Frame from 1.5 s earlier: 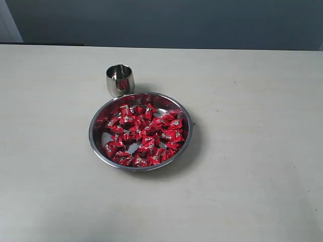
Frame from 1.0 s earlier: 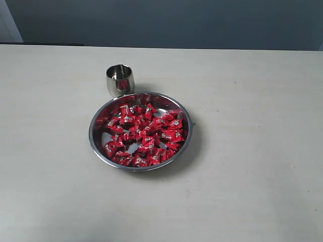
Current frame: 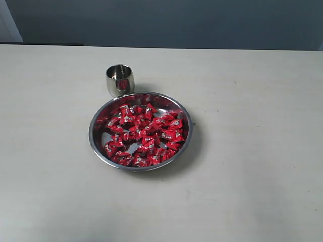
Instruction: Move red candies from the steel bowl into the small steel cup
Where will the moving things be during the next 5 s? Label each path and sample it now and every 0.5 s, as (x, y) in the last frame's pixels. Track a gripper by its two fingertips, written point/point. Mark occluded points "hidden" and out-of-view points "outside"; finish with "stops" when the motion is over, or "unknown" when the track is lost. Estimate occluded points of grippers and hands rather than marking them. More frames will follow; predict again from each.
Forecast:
robot's right gripper: outside outside (239, 40)/(239, 40) (155, 93)/(164, 88) (127, 123)/(142, 115) (128, 122)/(142, 115) (133, 120)/(140, 117) (129, 84)/(136, 81) (106, 49)/(114, 46) (105, 61)/(113, 58) (102, 73)/(114, 67)

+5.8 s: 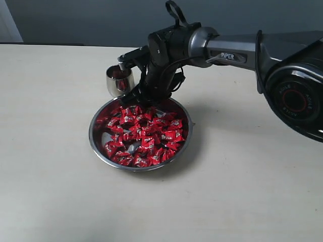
red wrapped candy: (150, 112) (149, 113) (137, 88) (119, 63) hidden hidden hidden hidden hidden hidden hidden
robot's right gripper: (141, 112)/(152, 106) (145, 112)/(151, 110) (140, 88)/(141, 88) (119, 56)/(119, 56) (113, 60)/(125, 57) (118, 106)/(129, 100) (110, 115)/(124, 106) (117, 127)/(130, 118) (119, 121)/(125, 117) (110, 91)/(117, 87) (108, 63)/(116, 60)

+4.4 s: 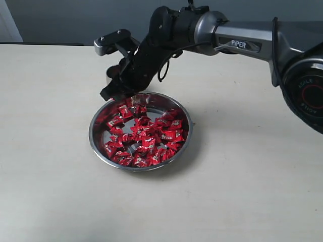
red wrapped candy: (125, 112) (125, 112) (125, 112) (125, 112) (127, 114) (121, 96) (114, 78) (108, 55) (114, 65) (120, 76) (120, 76)
robot's right gripper: (112, 101)/(119, 97) (108, 63)/(115, 59) (108, 63)/(117, 59) (107, 73)/(119, 68) (114, 117)/(128, 109) (122, 115)/(122, 114) (115, 92)/(115, 92) (113, 59)/(113, 59) (113, 65)/(118, 62) (119, 89)/(131, 83) (133, 118)/(144, 112)

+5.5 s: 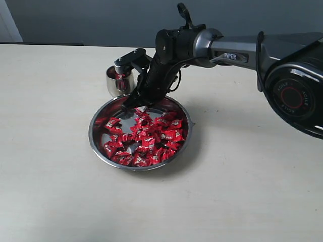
red wrapped candy: (142, 113) (133, 99) (125, 86) (117, 72) (121, 76) hidden hidden hidden hidden hidden hidden
red wrapped candy: (142, 121) (143, 121) (143, 120) (143, 120) (145, 121) hidden (143, 121) (130, 92) (122, 74) (121, 75) (119, 75)
robot's right gripper: (140, 111)/(140, 111) (126, 65)/(127, 65) (120, 66)/(126, 64) (122, 92)/(130, 88) (133, 120)/(145, 110) (133, 127)/(147, 115) (135, 123)/(140, 118) (120, 82)/(126, 79) (116, 61)/(124, 58) (114, 64)/(125, 60) (113, 89)/(124, 84)

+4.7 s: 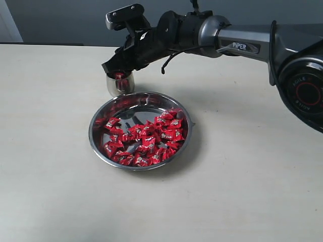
red wrapped candy: (117, 131) (117, 131) (117, 131) (117, 131) (117, 130) (117, 130) (117, 130) (117, 131) hidden (124, 114) (130, 117)
robot's right gripper: (114, 66)/(125, 61) (109, 113)/(120, 105) (94, 123)/(109, 113) (102, 128)/(109, 123) (100, 76)/(106, 72) (113, 65)/(120, 61) (109, 76)/(122, 68) (111, 120)/(122, 112) (101, 134)/(114, 124) (106, 124)/(110, 121) (106, 75)/(107, 75)

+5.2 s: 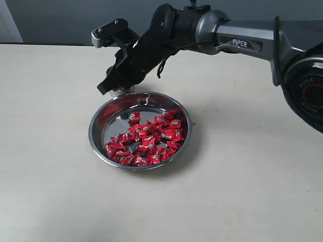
red wrapped candy: (134, 118) hidden (126, 115) (126, 115) (126, 117) (126, 119) (126, 120) hidden hidden (114, 71) (124, 76)
robot's right gripper: (109, 90)/(109, 89) (127, 128)/(139, 117) (129, 114)/(129, 114) (116, 111)/(128, 101) (115, 116)/(127, 108) (115, 122)/(127, 115) (110, 97)/(117, 93) (108, 62)/(116, 59) (106, 65)/(119, 59) (110, 102)/(122, 95) (118, 134)/(129, 126)

